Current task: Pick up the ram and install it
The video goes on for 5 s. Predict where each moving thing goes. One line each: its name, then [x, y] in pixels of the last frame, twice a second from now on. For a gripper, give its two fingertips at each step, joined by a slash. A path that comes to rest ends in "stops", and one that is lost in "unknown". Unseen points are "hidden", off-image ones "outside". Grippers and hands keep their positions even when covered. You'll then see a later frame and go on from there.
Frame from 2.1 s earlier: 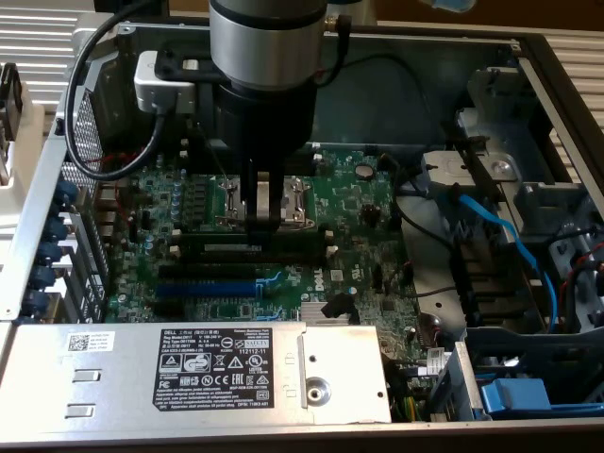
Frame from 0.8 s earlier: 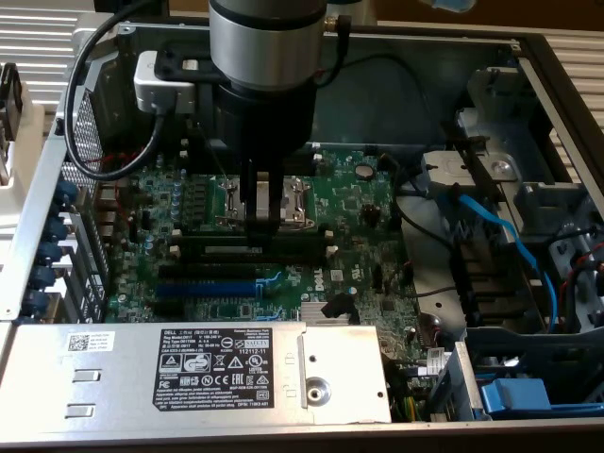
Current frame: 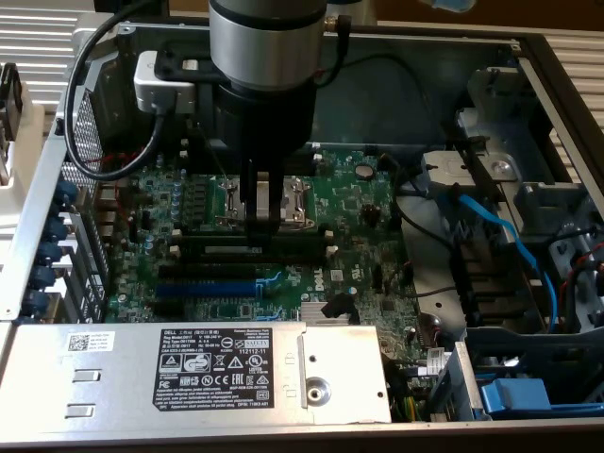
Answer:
gripper: [259, 236]/[259, 244] [259, 236]/[259, 244] [259, 235]/[259, 243] [260, 231]/[260, 240] [260, 228]/[260, 236] [260, 227]/[260, 235] stops

